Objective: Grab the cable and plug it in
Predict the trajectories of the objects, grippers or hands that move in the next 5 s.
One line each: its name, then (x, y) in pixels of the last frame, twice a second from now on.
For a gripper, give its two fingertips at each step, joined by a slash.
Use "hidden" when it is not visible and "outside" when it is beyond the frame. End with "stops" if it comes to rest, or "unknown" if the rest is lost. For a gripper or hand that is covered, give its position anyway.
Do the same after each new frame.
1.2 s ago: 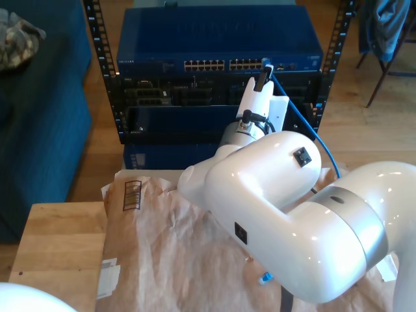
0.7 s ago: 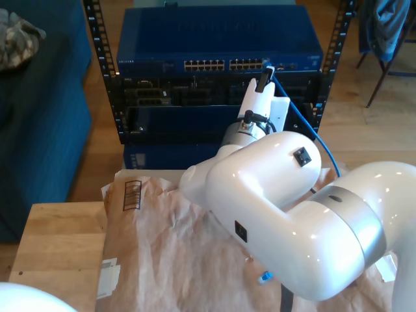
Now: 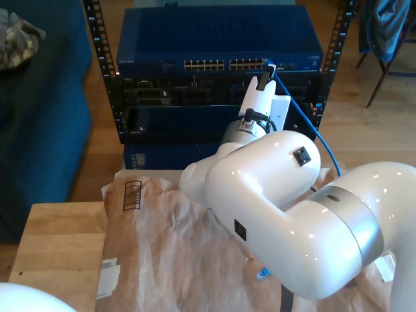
robot's right gripper: (271, 71)/(270, 75) (266, 69)/(265, 72) (257, 70)/(256, 78) (278, 78)/(278, 95) (365, 66)/(362, 94) outside outside outside outside outside outside

